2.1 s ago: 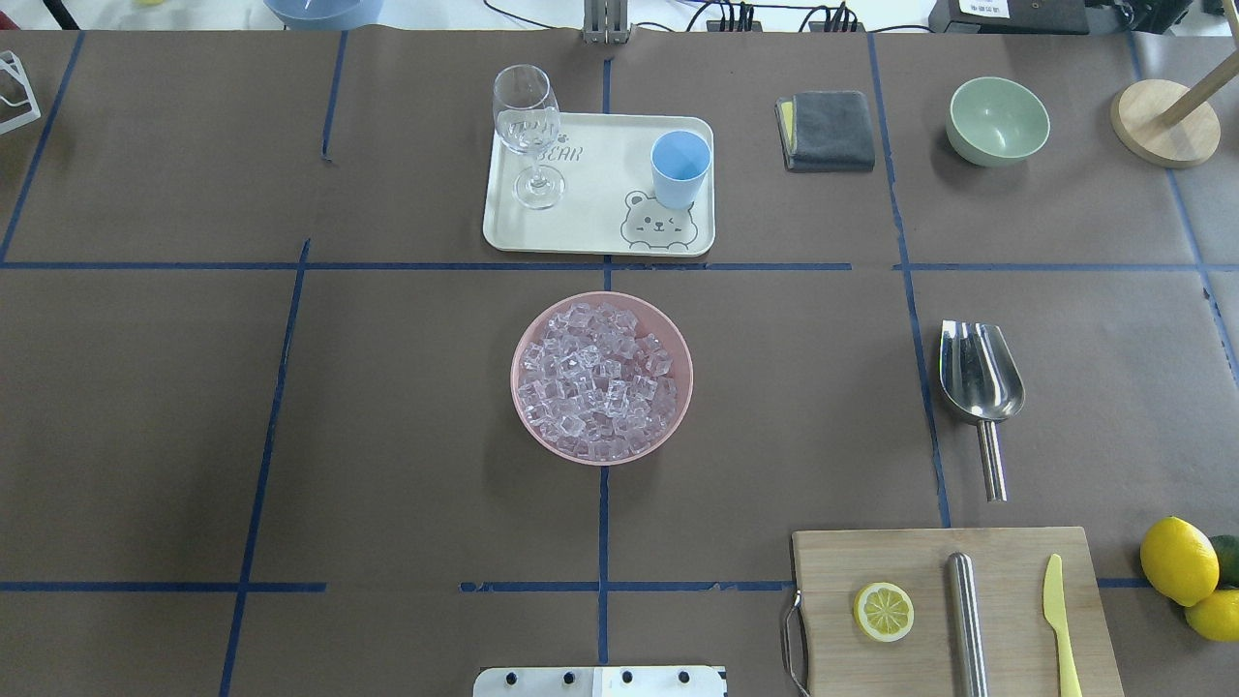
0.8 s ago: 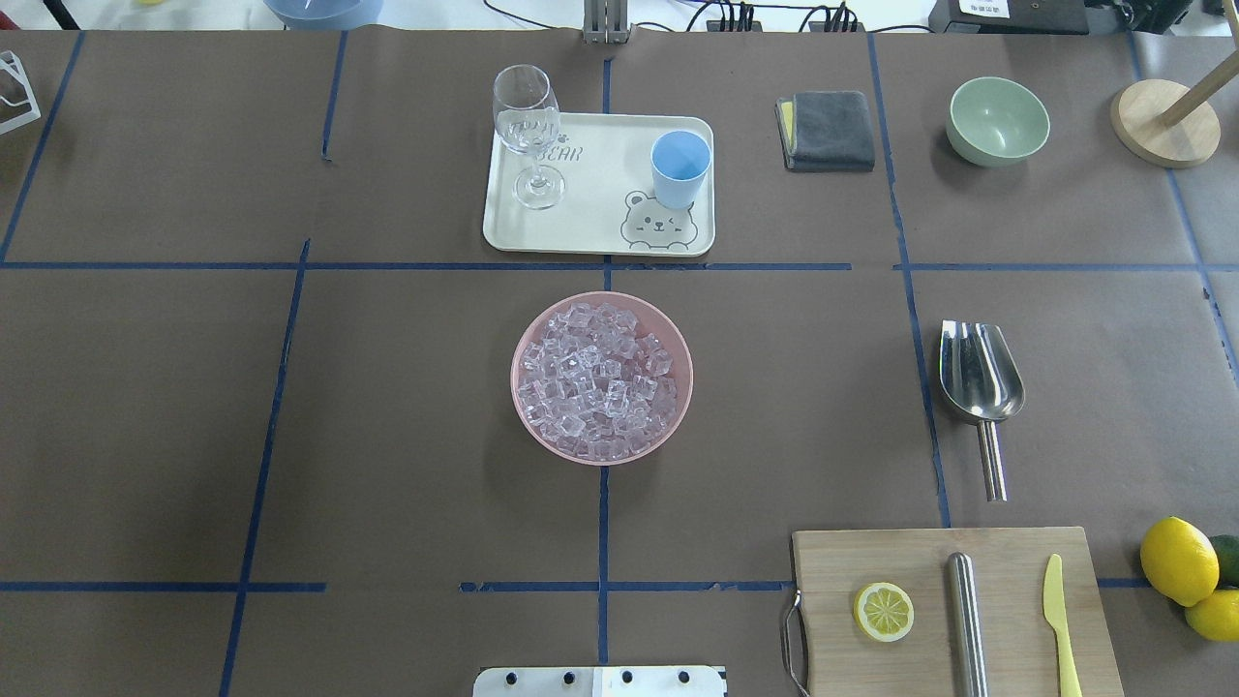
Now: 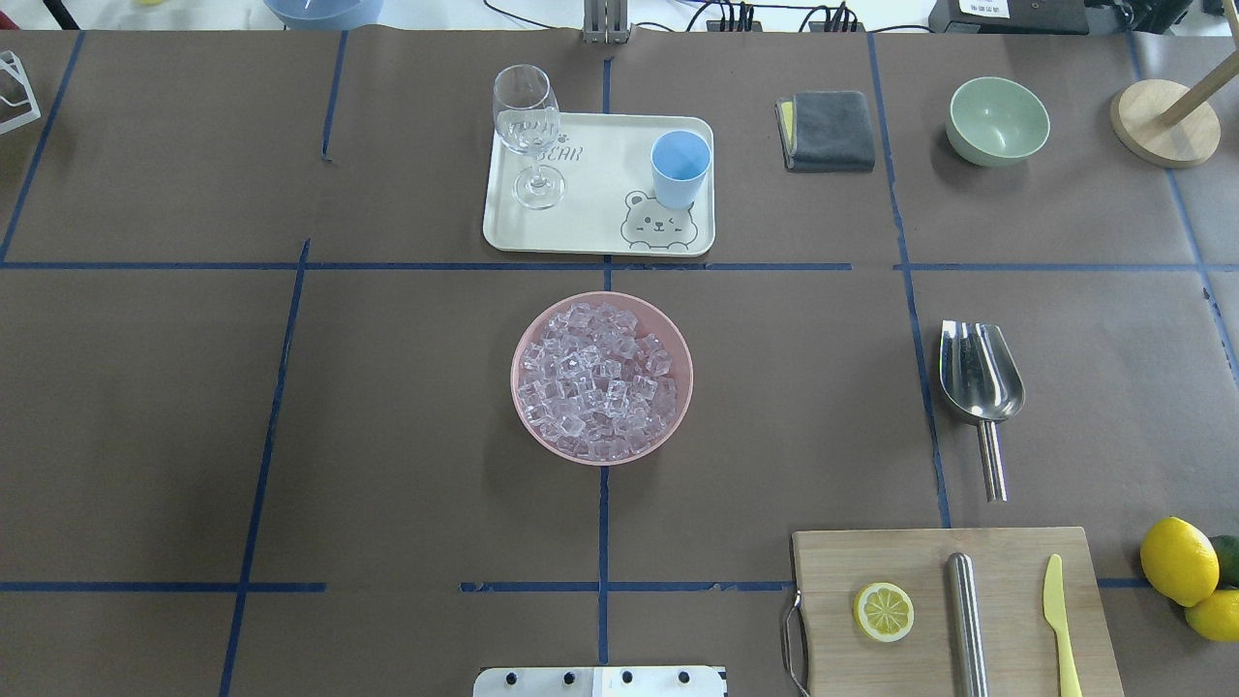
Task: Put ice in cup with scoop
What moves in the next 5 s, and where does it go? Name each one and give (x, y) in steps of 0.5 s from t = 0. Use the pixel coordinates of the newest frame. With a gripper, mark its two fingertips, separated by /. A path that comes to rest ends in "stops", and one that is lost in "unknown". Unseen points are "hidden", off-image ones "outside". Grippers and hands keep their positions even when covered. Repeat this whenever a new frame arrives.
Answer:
robot's left gripper: outside outside outside (87, 184)/(111, 247) (249, 216)/(256, 284) (363, 273)/(364, 343) (444, 336)/(440, 407) (490, 354)/(489, 425) (510, 352)/(512, 423) stops
robot's right gripper: outside outside outside outside outside outside outside outside outside (1146, 291)/(1220, 287) (1047, 378)/(1120, 379)

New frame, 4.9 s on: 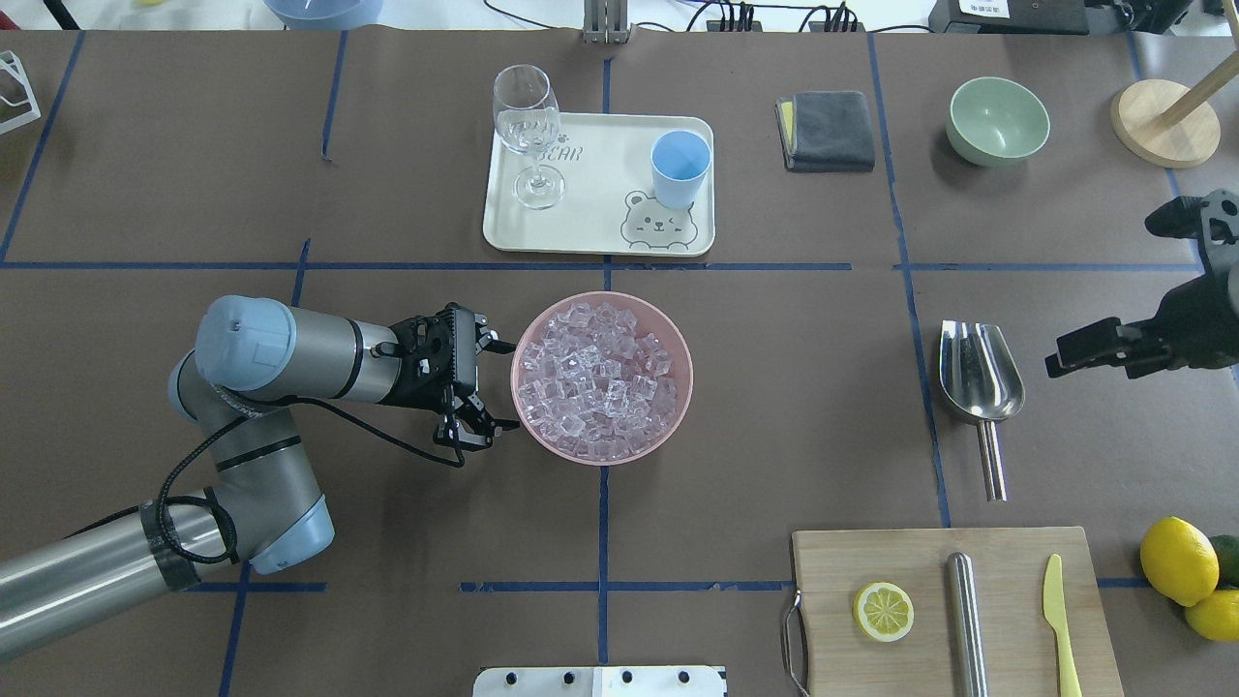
metal scoop: (982, 393) (982, 393) (982, 393) (982, 393) (982, 393) (974, 388) (946, 372) (881, 340) (785, 302) (753, 302) (732, 340)
robot's right gripper: (1051, 367)/(1125, 368) (1006, 441)/(1082, 442) (958, 461)/(1024, 466) (961, 472)/(1014, 477) (966, 484)/(1008, 487) (974, 483)/(991, 484) (964, 473)/(980, 470) (939, 437)/(951, 427) (869, 389)/(881, 375) (855, 379)/(865, 363) (852, 412)/(862, 394)

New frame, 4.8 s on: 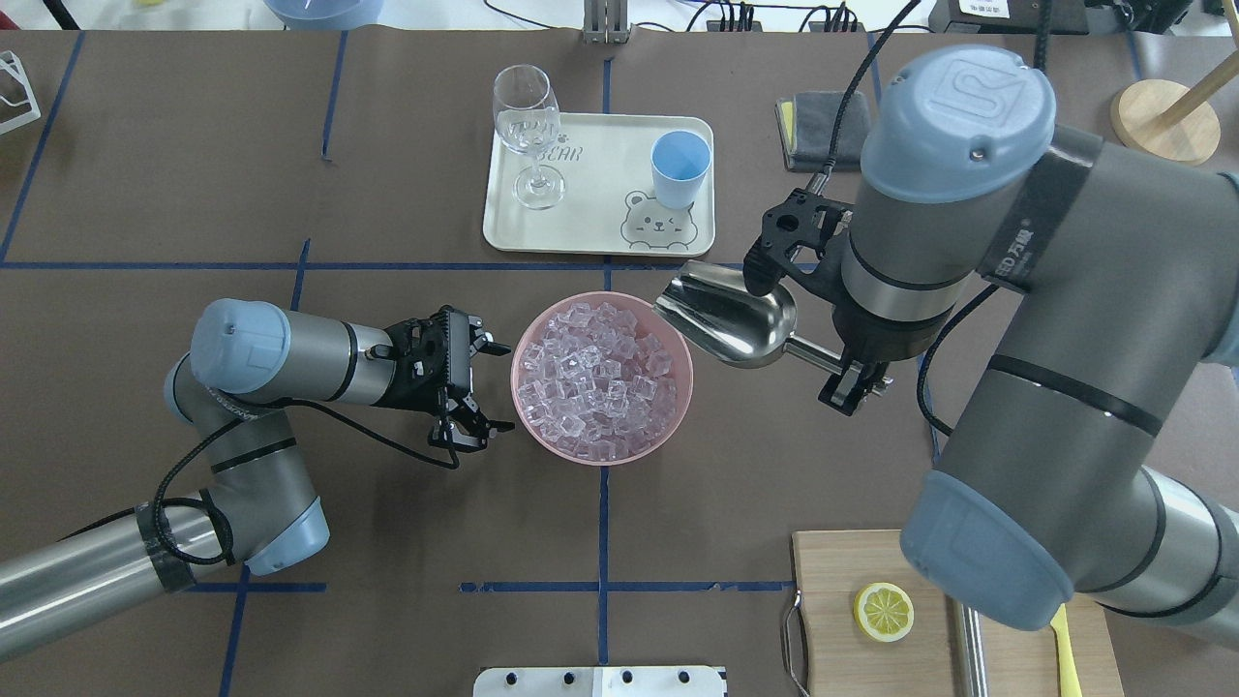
metal scoop: (741, 321) (718, 371) (691, 395) (674, 401) (660, 405) (640, 407) (629, 407) (627, 408) (639, 407) (646, 392) (648, 373)
small portion of clear ice cubes: (602, 393) (602, 393) (602, 393) hidden hidden hidden (575, 393) (577, 391) (591, 384) (600, 364) (602, 342)
robot's right gripper: (852, 395)/(863, 378) (837, 431)/(848, 412) (792, 446)/(803, 427) (779, 455)/(789, 436) (772, 466)/(782, 447) (747, 463)/(756, 444) (728, 455)/(737, 437) (730, 452)/(738, 435) (750, 452)/(758, 435) (749, 437)/(757, 421) (750, 432)/(758, 416)

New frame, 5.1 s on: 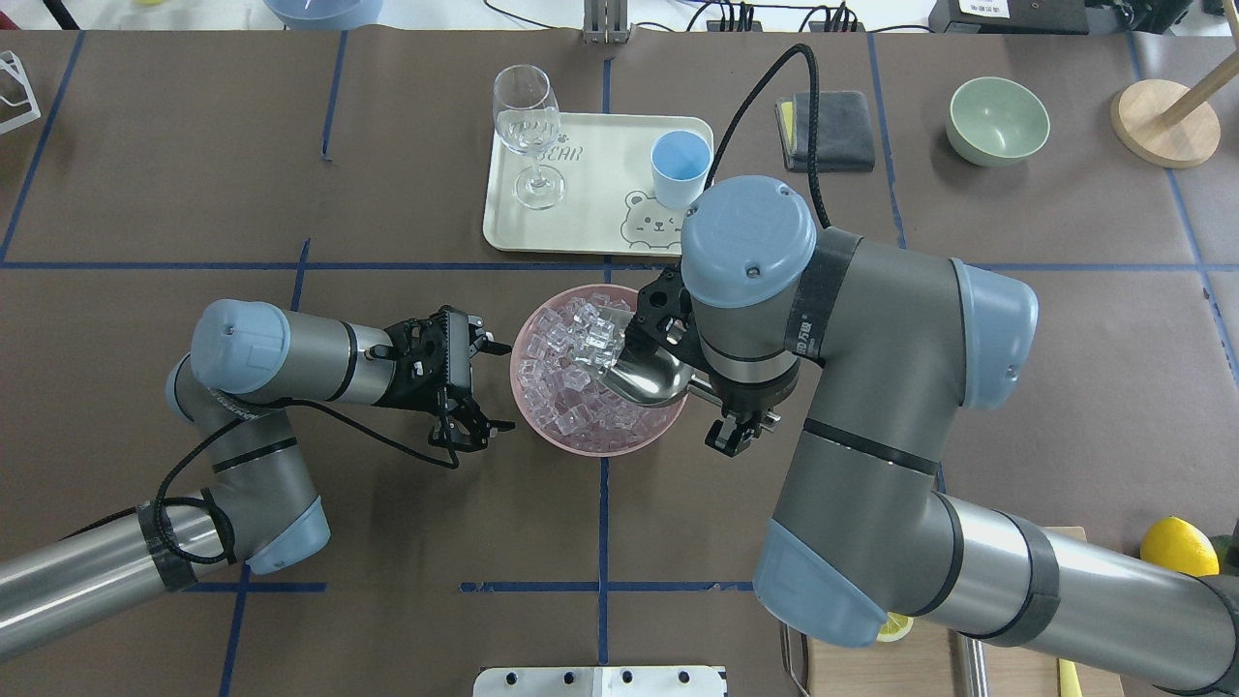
metal scoop: (648, 370) (659, 327) (705, 255) (737, 208) (735, 163) (728, 141) (738, 138) (747, 135) (755, 132) stops
small portion of clear ice cubes: (602, 339) (613, 300) (658, 226) (698, 179) (706, 140) (699, 122) hidden hidden hidden hidden hidden
robot's right gripper: (750, 430)/(759, 413) (763, 407)/(773, 391) (791, 350)/(805, 337) (802, 310)/(818, 300) (791, 257)/(808, 248) (805, 224)/(820, 212) (845, 212)/(856, 197) (865, 198)/(875, 182) (882, 177)/(891, 160) (883, 172)/(892, 154) (881, 142)/(887, 124)

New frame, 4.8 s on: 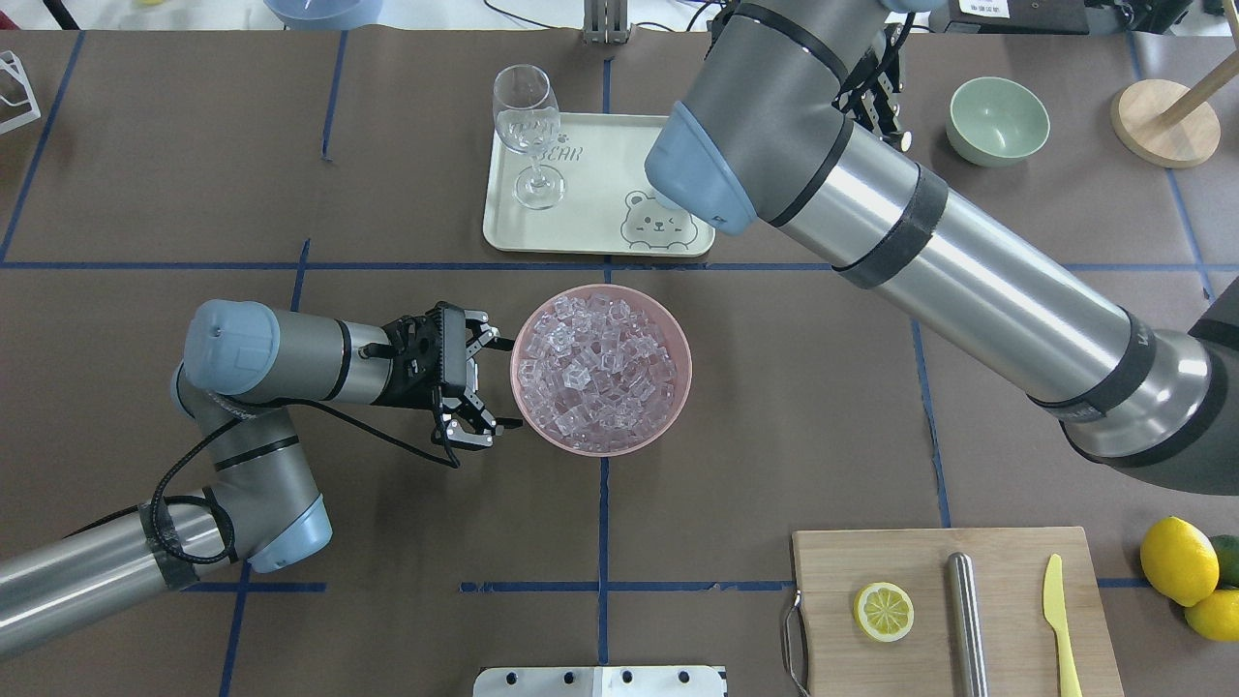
metal scoop: (759, 126) (765, 120) (771, 115) (813, 117) (900, 143) (986, 198) (1025, 259) (1024, 322) (981, 366) (977, 376) (972, 386)
robot's right gripper: (883, 161)/(891, 143) (879, 133)/(885, 115) (879, 136)/(885, 118) (920, 170)/(930, 154) (961, 239)/(979, 230) (1011, 310)/(1034, 309) (1042, 362)/(1064, 364) (1012, 424)/(1031, 427) (971, 464)/(988, 466) (962, 487)/(979, 489) (966, 491)/(983, 493)

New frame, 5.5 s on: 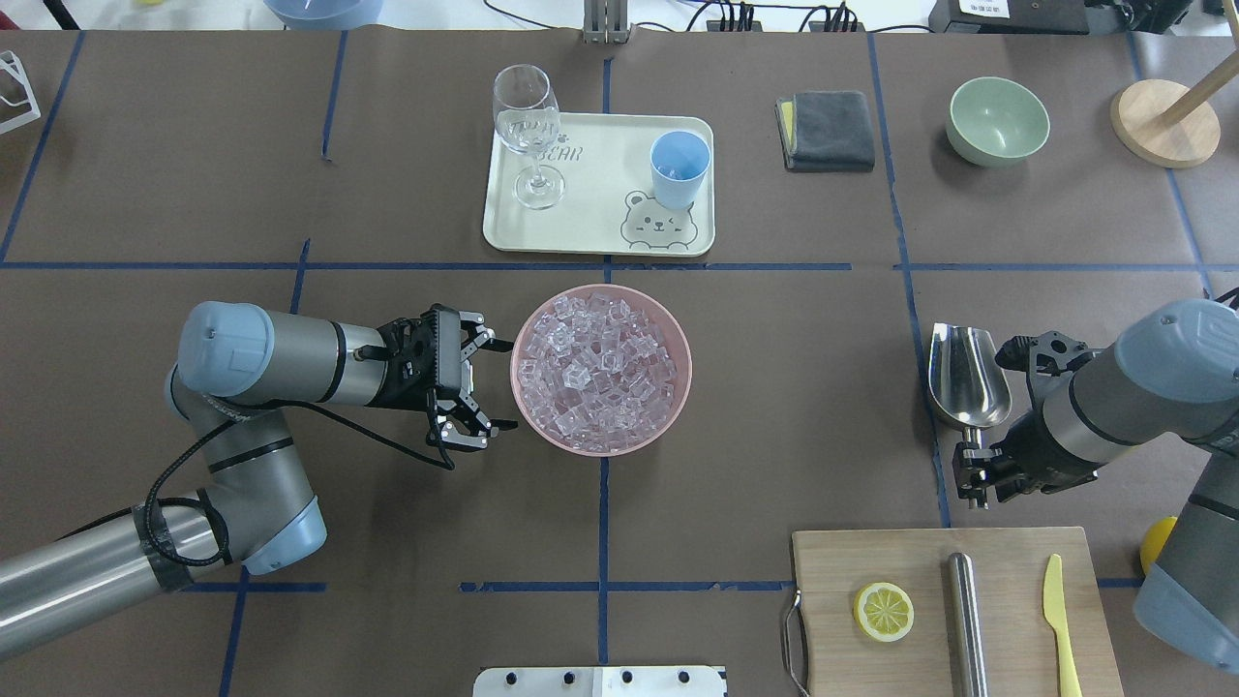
robot's left gripper: (512, 350)/(514, 422) (511, 349)/(514, 421) (503, 343)/(506, 415) (462, 319)/(464, 390) (339, 248)/(342, 315) (169, 164)/(189, 230) outside/(12, 223) outside outside outside outside
robot's right gripper: (962, 491)/(991, 494) (938, 465)/(1013, 473) (996, 382)/(1070, 383) (1155, 313)/(1230, 292) outside outside outside stops

